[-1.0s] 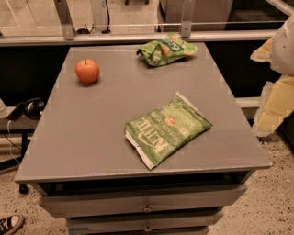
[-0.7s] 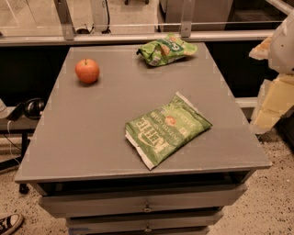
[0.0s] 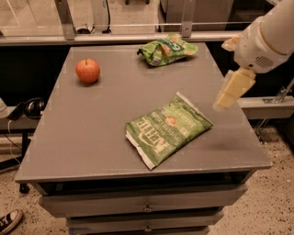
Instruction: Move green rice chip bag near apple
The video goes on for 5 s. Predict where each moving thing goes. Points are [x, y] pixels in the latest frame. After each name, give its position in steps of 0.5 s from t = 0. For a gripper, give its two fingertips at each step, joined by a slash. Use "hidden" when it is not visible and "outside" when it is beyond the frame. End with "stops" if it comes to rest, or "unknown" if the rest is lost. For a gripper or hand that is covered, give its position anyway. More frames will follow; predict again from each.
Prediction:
green rice chip bag: [167, 50] [167, 50] [167, 50] [167, 50] [167, 50] [165, 51] [162, 51] [158, 52] [150, 54] [140, 55] [128, 62]
robot gripper: [217, 108]/[223, 46] [189, 91]/[202, 39] [165, 78]/[182, 35] [153, 68]/[170, 38] [151, 59]/[169, 37] [153, 54]/[167, 39] [154, 52]/[165, 42] [155, 50]/[161, 44] [148, 47]/[152, 43] [141, 47]/[144, 42] [131, 54]/[133, 49]

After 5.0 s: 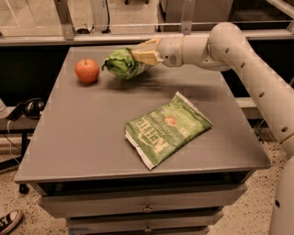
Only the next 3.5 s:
green rice chip bag: [128, 62] [120, 69] [117, 73] [117, 75] [116, 78] [120, 81] stops
robot gripper: [131, 54]/[133, 49] [123, 60]/[125, 55] [120, 64]/[122, 59] [119, 66]/[121, 61] [119, 69]/[120, 63] [126, 83]/[126, 55] [147, 86]/[146, 45] [162, 84]/[163, 40]

